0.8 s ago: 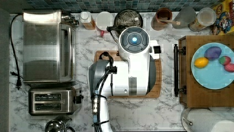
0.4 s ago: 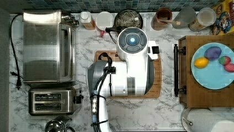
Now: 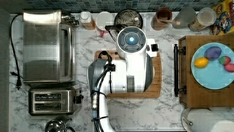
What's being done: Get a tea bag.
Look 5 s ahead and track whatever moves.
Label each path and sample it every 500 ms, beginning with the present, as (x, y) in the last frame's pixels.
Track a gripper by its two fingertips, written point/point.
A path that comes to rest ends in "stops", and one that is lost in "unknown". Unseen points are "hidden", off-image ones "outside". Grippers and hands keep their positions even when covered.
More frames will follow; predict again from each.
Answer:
gripper: (132, 59)/(129, 57) (134, 47)/(131, 45) (137, 39)/(132, 36) (140, 37)/(125, 28) (137, 22)/(122, 12) (138, 26)/(124, 16) (137, 27)/(126, 20) (131, 23)/(128, 21) (133, 20)/(130, 19) (133, 21)/(130, 19) (133, 16)/(130, 14)

